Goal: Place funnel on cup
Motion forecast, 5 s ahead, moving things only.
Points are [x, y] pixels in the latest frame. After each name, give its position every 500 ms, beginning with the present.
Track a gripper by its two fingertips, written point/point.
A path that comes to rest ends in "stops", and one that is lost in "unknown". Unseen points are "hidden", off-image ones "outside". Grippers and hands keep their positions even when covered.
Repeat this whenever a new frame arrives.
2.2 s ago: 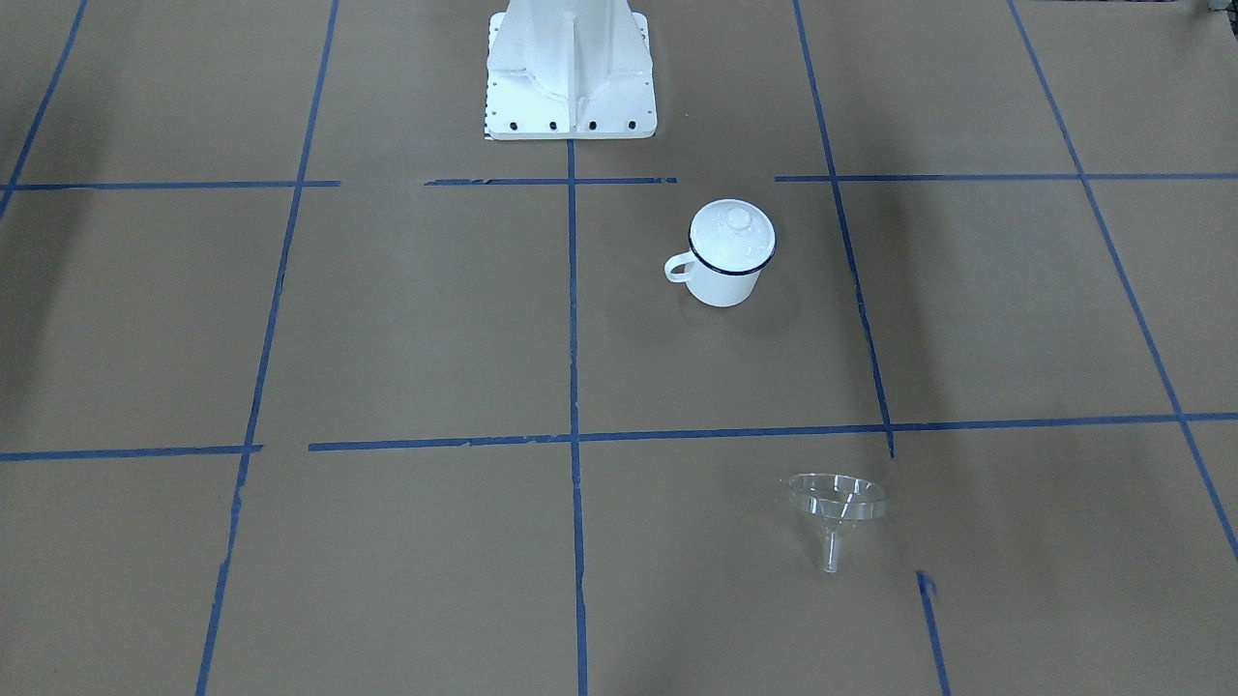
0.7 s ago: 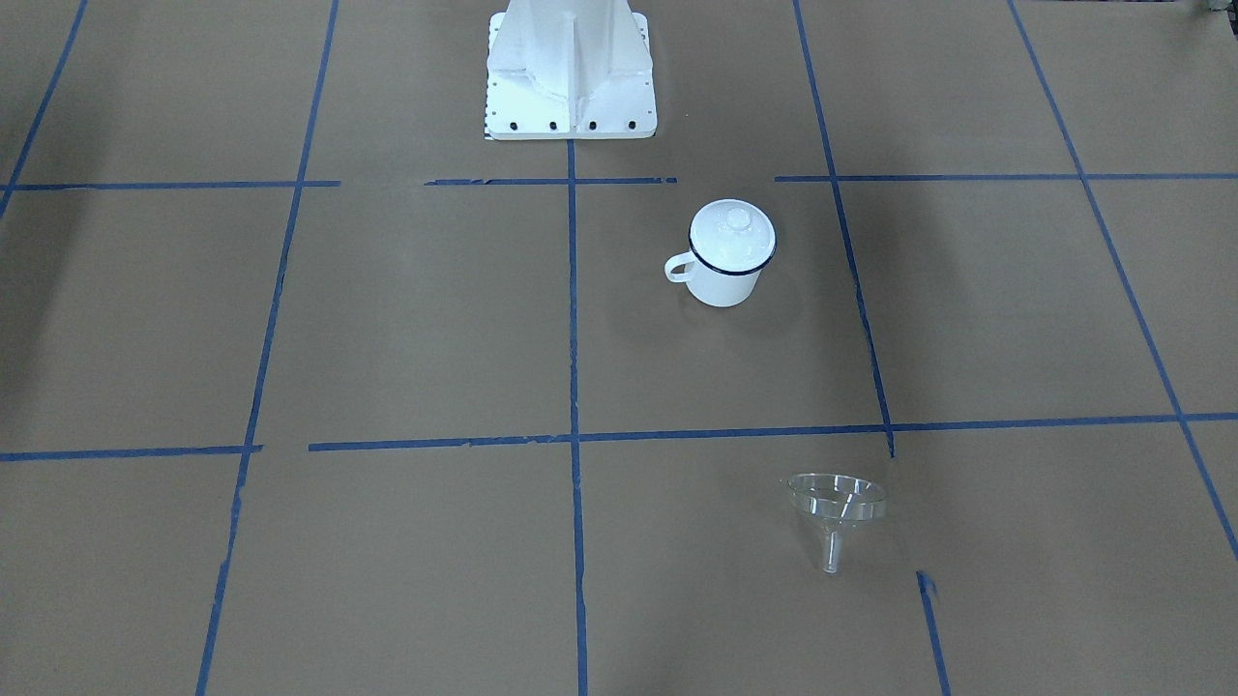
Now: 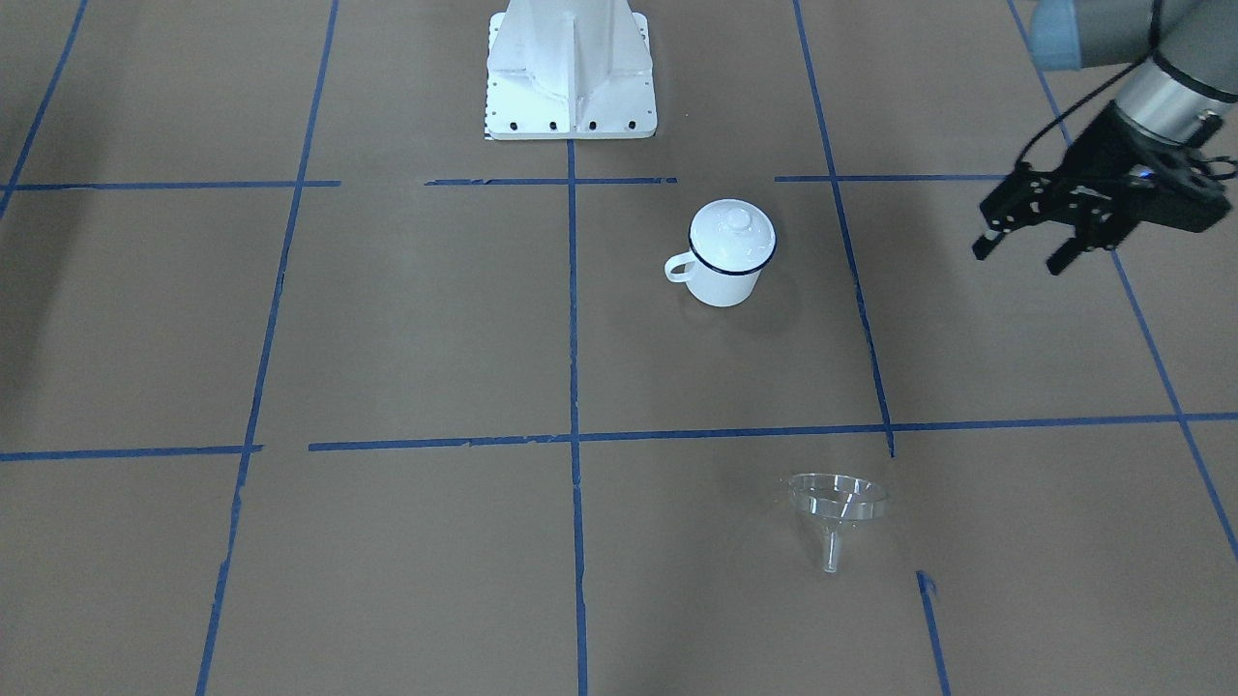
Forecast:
white round lid: [731, 232] [731, 232] [731, 232] [731, 232] [731, 232] [739, 230] [752, 226] [766, 223] [796, 231] [819, 240] [813, 242]
robot's left gripper: [1043, 270]/[974, 256] [810, 216]/[743, 218] [748, 189]/[683, 199] [762, 202]/[699, 212] [765, 212]/[707, 220] [761, 215]/[710, 222] [755, 224]/[731, 228] [788, 199]/[762, 201] [848, 189]/[823, 188] [835, 226]/[813, 227] [830, 229]/[799, 228]

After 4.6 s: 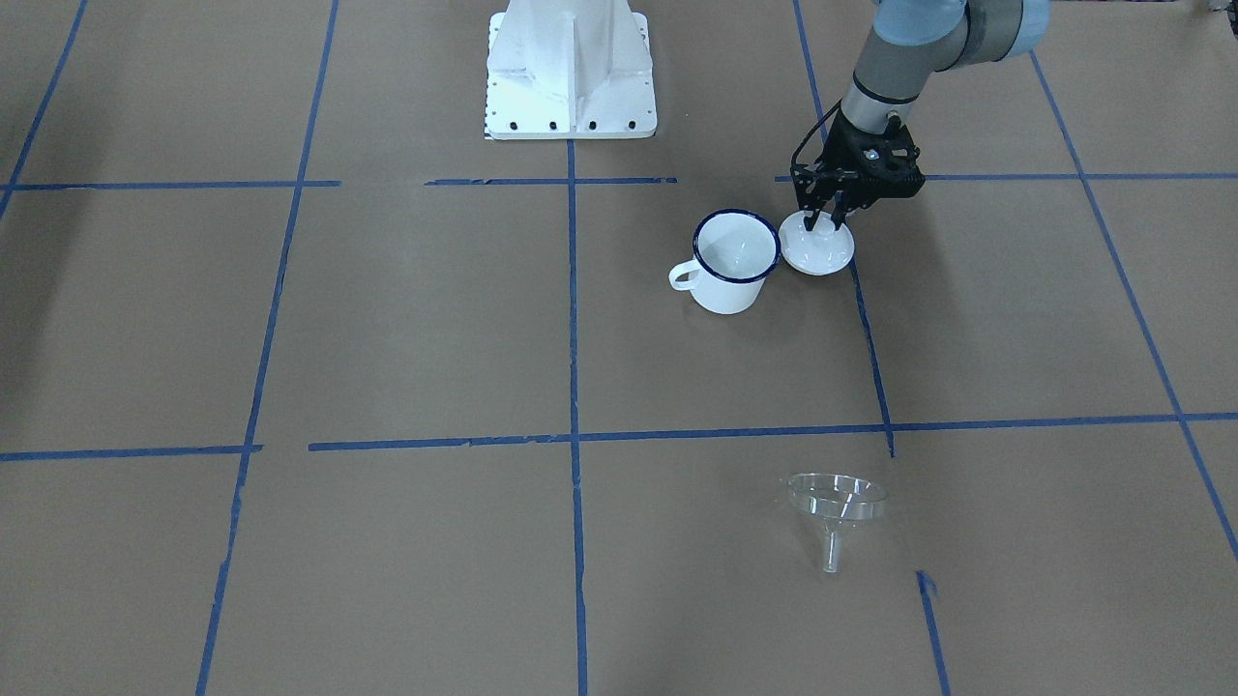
clear plastic funnel: [836, 508] [836, 508] [836, 508] [836, 508] [836, 508] [836, 508] [836, 508] [836, 508] [833, 499] [821, 460] [810, 421]
robot's left gripper: [832, 228]/[810, 229] [831, 228]/[798, 228] [858, 229]/[798, 229] [866, 288]/[812, 296] [821, 422]/[798, 451] [821, 462]/[808, 496] [855, 489]/[848, 522] [857, 495]/[851, 529] [839, 504]/[833, 526] [833, 516]/[833, 518] [800, 453]/[799, 454]

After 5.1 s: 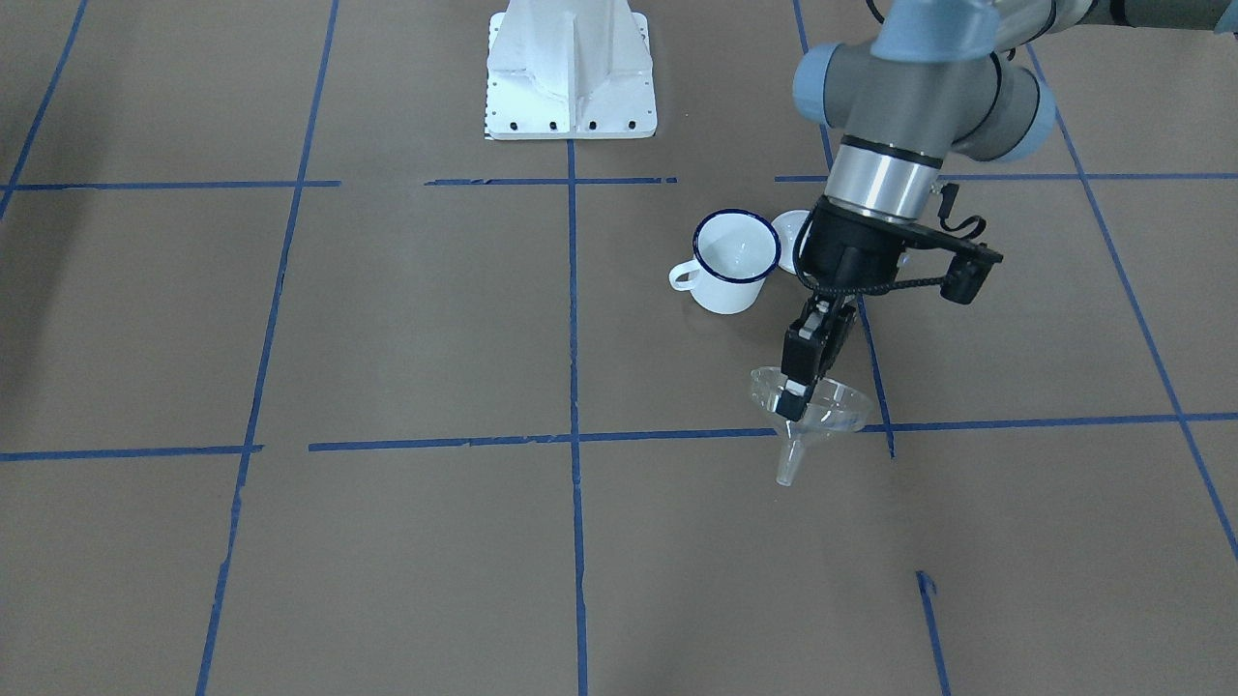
clear plastic funnel: [807, 412] [816, 271] [797, 221] [761, 229] [742, 235] stops
robot's left gripper: [791, 418]/[790, 419] [780, 269]/[777, 270] [751, 192]/[748, 193] [714, 227]/[712, 227] [705, 239]/[702, 240] [701, 239]/[698, 239] [709, 238]/[689, 241] [772, 224]/[700, 226] [1011, 247]/[926, 233] outside outside

